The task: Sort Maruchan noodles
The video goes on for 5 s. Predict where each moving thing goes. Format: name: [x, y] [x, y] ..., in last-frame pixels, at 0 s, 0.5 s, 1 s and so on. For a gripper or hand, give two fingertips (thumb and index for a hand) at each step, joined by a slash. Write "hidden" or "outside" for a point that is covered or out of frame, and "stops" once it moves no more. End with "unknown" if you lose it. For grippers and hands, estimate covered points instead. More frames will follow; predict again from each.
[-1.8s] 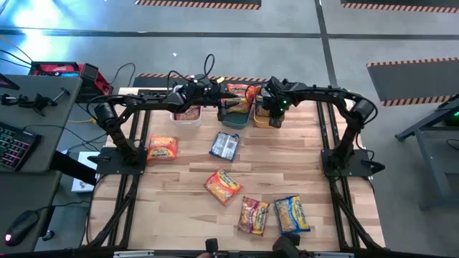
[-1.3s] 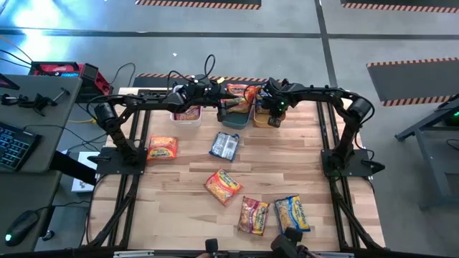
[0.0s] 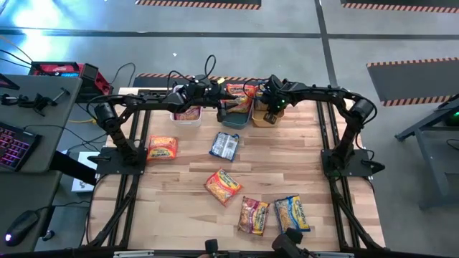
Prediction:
orange ramen packet: [223, 186] [223, 186] [223, 186] [223, 186] [223, 186] [223, 186] [223, 186] [223, 190] [222, 190] [220, 179] [229, 160]
robot's left gripper: [237, 98]/[238, 104] [237, 98]/[238, 104] [237, 98]/[238, 104] [238, 98]/[239, 104] [234, 113]/[235, 115] [222, 145]/[222, 145] [214, 168]/[215, 171] [222, 173]/[225, 179] [224, 177]/[224, 178] [224, 164]/[224, 164] [232, 142]/[232, 142]
robot's right gripper: [269, 110]/[269, 110] [269, 114]/[270, 112] [267, 114]/[270, 111] [268, 100]/[268, 100] [265, 97]/[265, 97] [267, 100]/[267, 100] [267, 101]/[267, 101] [266, 101]/[266, 101] [266, 102]/[266, 102] [264, 111]/[264, 109] [249, 144]/[248, 135]

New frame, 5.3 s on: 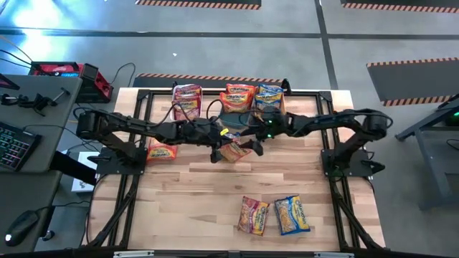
orange ramen packet: [234, 149] [233, 145] [232, 139] [233, 115] [235, 106] stops
human hand: outside outside outside outside [256, 254]/[252, 246] [256, 251]/[251, 244] [254, 248]/[251, 240] [251, 245]/[252, 237] [247, 246]/[250, 237] stops
robot's left gripper: [233, 141]/[233, 141] [234, 139]/[234, 139] [232, 132]/[233, 134] [215, 120]/[218, 126] [210, 119]/[213, 125] stops
robot's right gripper: [239, 146]/[239, 136] [233, 146]/[233, 139] [234, 141]/[234, 138] [239, 112]/[239, 108] [238, 112]/[237, 108] [237, 112]/[236, 109] [235, 110]/[235, 106] [235, 107]/[235, 103] [234, 106]/[235, 99] stops

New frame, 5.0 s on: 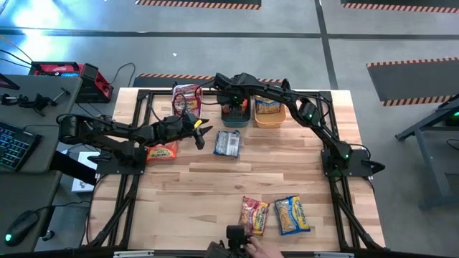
robot's left gripper: [210, 121]/[213, 126] [210, 121]/[213, 127] [210, 121]/[213, 127] [210, 121]/[213, 127] [210, 122]/[213, 127] [210, 122]/[213, 127] [212, 127]/[214, 133] [218, 141]/[219, 148] [214, 148]/[216, 158] [219, 150]/[220, 156] [226, 153]/[226, 153]
robot's right gripper: [234, 107]/[234, 100] [234, 107]/[234, 99] [234, 108]/[234, 100] [235, 111]/[235, 97] [233, 106]/[233, 92] [236, 97]/[237, 89] [253, 101]/[253, 101] [270, 116]/[270, 116] [268, 124]/[268, 124] [267, 128]/[267, 128] [266, 130]/[266, 130]

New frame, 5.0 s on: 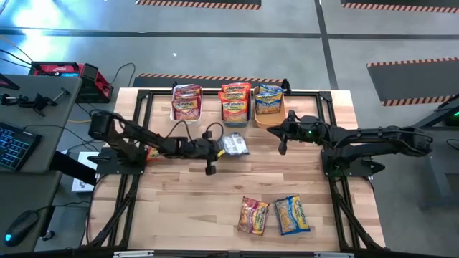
blue ramen packet: [234, 145] [231, 149] [231, 149] [235, 148] [242, 146] [243, 146] [243, 146] [243, 146] stops
robot's left gripper: [225, 153]/[225, 153] [231, 144]/[231, 144] [218, 154]/[219, 159] [222, 151]/[225, 162] [237, 156]/[237, 157] [233, 151]/[233, 152] [226, 152]/[227, 155] [226, 154]/[226, 158] [228, 155]/[228, 159] [232, 150]/[232, 157] [231, 149]/[231, 159]
robot's right gripper: [266, 129]/[266, 129] [261, 145]/[262, 141] [256, 152]/[259, 141] [255, 151]/[257, 140] [255, 151]/[257, 141] [250, 161]/[251, 150] [239, 159]/[238, 153] [237, 159]/[237, 158] [243, 159]/[243, 159] [248, 154]/[248, 154] [249, 166]/[248, 159]

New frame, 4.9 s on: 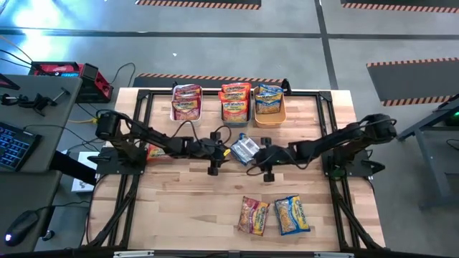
robot's left gripper: [230, 150]/[230, 160] [231, 149]/[231, 159] [232, 150]/[231, 159] [234, 150]/[233, 160] [241, 150]/[240, 159] [242, 149]/[241, 155] [238, 145]/[237, 150] [242, 147]/[242, 152] [241, 148]/[241, 153] stops
robot's right gripper: [251, 163]/[251, 158] [245, 166]/[242, 159] [243, 161]/[243, 160] [241, 159]/[241, 159] [240, 160]/[240, 160] [240, 160]/[240, 160] [248, 152]/[248, 144] stops

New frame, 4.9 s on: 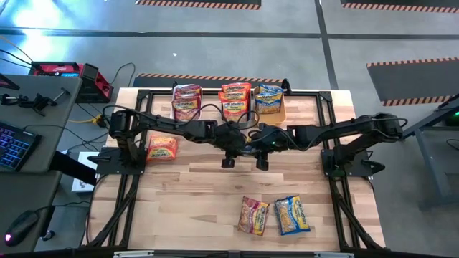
blue ramen packet: [248, 146] [248, 146] [248, 146] [257, 128] [265, 110] [266, 104] [266, 103] [266, 105] [267, 107] stops
human hand: outside outside outside outside outside outside [304, 250]/[308, 245] [305, 249]/[309, 243] [307, 250]/[310, 245] [312, 254]/[316, 250] outside
robot's left gripper: [243, 150]/[243, 155] [244, 152]/[243, 157] [244, 152]/[243, 157] [241, 144]/[240, 153] [232, 139]/[232, 149] stops
robot's right gripper: [246, 152]/[247, 145] [245, 153]/[246, 148] [246, 154]/[246, 151] [253, 144]/[253, 142] [270, 114]/[271, 112] [269, 103]/[269, 102] [266, 104]/[266, 103] [270, 102]/[271, 98] [272, 101]/[275, 93] [269, 99]/[273, 90] [275, 95]/[277, 92]

